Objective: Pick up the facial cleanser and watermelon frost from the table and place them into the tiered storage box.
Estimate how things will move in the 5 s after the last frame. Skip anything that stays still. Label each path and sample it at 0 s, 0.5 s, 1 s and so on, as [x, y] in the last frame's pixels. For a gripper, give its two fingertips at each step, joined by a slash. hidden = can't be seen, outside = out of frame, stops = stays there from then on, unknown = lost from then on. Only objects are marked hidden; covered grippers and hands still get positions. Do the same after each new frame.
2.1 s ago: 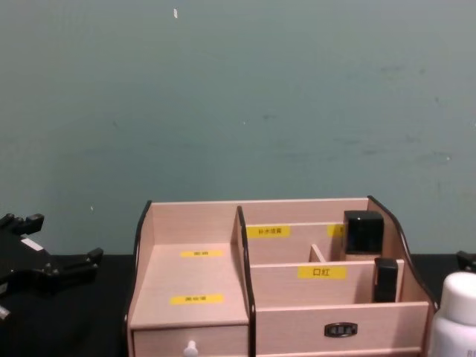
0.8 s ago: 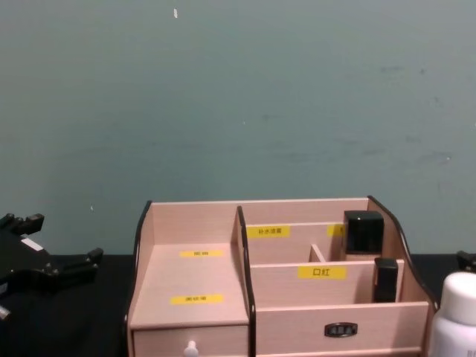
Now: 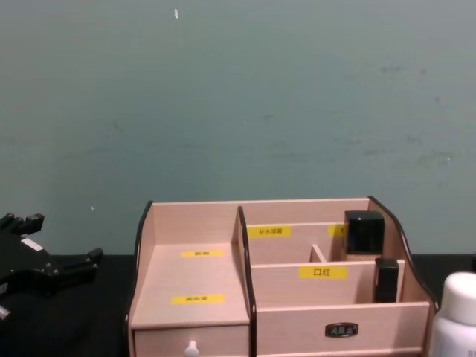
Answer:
white spray bottle: [455, 350] [455, 350] [455, 350] [455, 350] [455, 350] [455, 350] [455, 350] [455, 350] [455, 350] [456, 350] [448, 337]
right gripper: [475, 264]/[475, 242] outside outside outside outside [466, 342]/[475, 320] [436, 355]/[475, 328] [417, 354]/[475, 324] [407, 347]/[468, 318] [410, 343]/[462, 318] [407, 327]/[450, 307]

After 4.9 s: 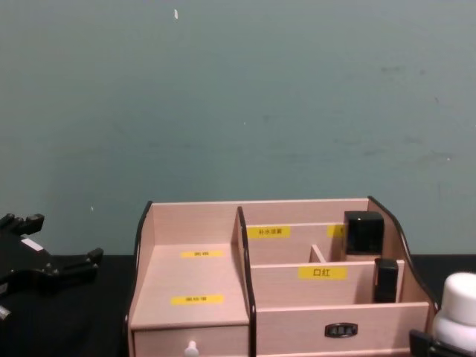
white spray bottle: [456, 350] [418, 289] [380, 228] [343, 180] [317, 182] [304, 180] [296, 185] [290, 192] [287, 201] [285, 214] [282, 224]
right gripper: [414, 340]/[457, 320] [378, 276]/[419, 257] [341, 211]/[381, 194] [306, 161]/[344, 144] [282, 163]/[319, 148] [269, 162]/[306, 146] [262, 168]/[299, 151] [257, 176]/[293, 159] [255, 186]/[291, 169] [255, 198]/[291, 180] [256, 189]/[295, 169]

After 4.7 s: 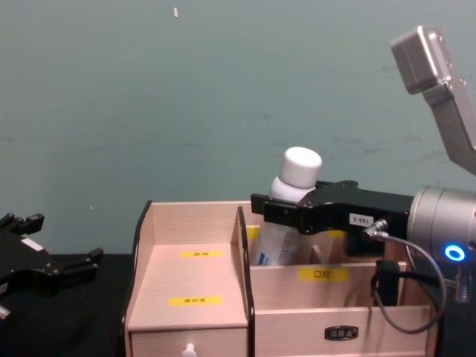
white spray bottle: [285, 219] [280, 228] [276, 237] stops
right gripper: [255, 203]/[291, 185] [257, 179]/[299, 158] [258, 155]/[306, 132] [303, 152]/[355, 126] [355, 214]/[411, 183] [384, 285]/[439, 249] outside outside outside outside outside

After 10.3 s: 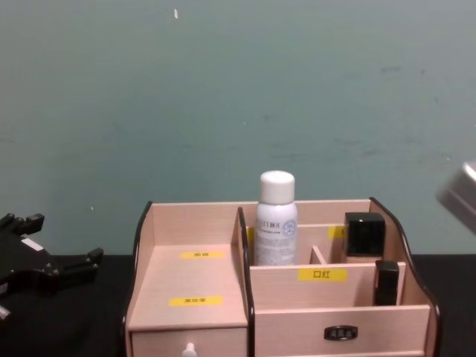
frosted cream jar with blue lid: hidden [294, 328] [272, 316] [237, 296] [201, 276] [199, 275] [196, 274] [196, 277] [198, 278] stops
right gripper: outside [260, 356]/[290, 321] [240, 345]/[271, 310] [206, 325]/[239, 291] [173, 306]/[207, 272] [172, 303]/[205, 270] [170, 300]/[203, 268] [171, 303]/[203, 271] [172, 304]/[205, 270] [169, 292]/[214, 252] [167, 261]/[223, 224]

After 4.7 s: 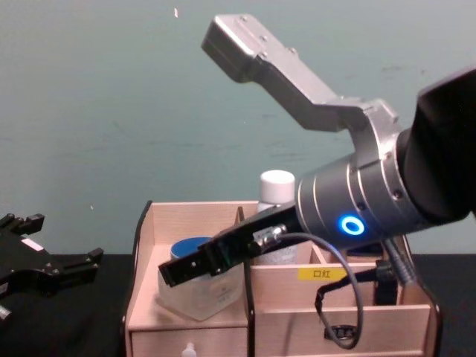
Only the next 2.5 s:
right gripper: [164, 275]/[210, 237] [169, 250]/[233, 213] [229, 253]/[302, 214] [340, 253]/[409, 221] [425, 242]/[475, 223] [439, 244]/[475, 225]

